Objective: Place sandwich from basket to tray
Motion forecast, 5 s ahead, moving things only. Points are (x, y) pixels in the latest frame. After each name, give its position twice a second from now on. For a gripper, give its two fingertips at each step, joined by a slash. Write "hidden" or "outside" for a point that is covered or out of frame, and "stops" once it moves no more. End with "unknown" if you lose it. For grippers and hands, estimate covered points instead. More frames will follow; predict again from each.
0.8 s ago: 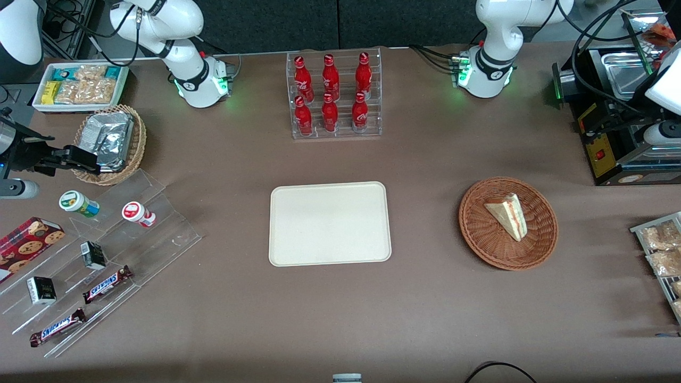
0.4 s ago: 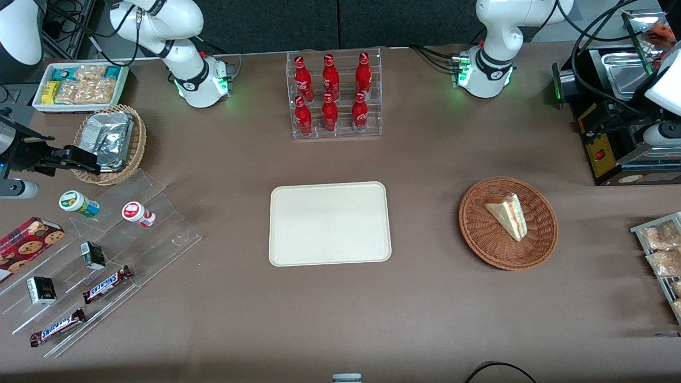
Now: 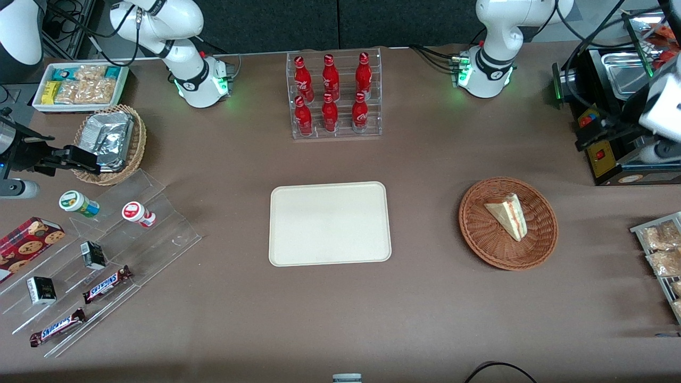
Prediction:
triangular sandwich: (509, 215) (509, 215) (509, 215) (509, 215) (509, 215) (509, 215) (494, 216) (462, 219) (431, 221) (379, 222) (343, 216)
gripper: (579, 148)/(622, 139) (549, 187)/(586, 174) (524, 206)/(555, 194) (505, 214)/(533, 200) (497, 215)/(522, 201) (497, 211)/(517, 200) (507, 212)/(513, 208) (504, 212)/(509, 208) (432, 200)/(437, 197) (366, 201)/(372, 200) (336, 196)/(341, 196)

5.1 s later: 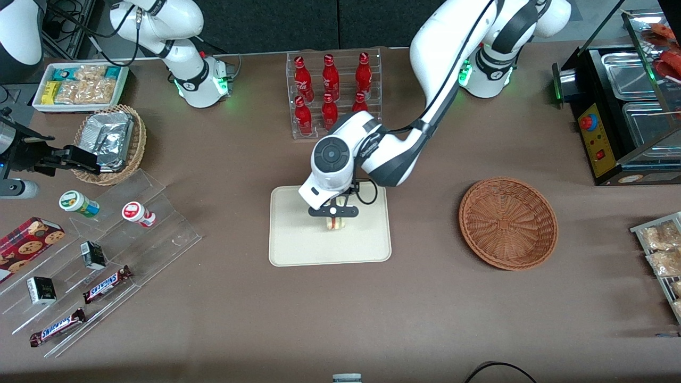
gripper: (334, 194)/(339, 194) (332, 201)/(338, 201) (337, 216)/(343, 216) (337, 218)/(346, 218) (329, 215)/(355, 215) (366, 221)/(397, 218) (428, 209)/(459, 208) (496, 195)/(528, 195) (546, 172)/(583, 171) (568, 167)/(608, 166) (583, 152)/(627, 151)

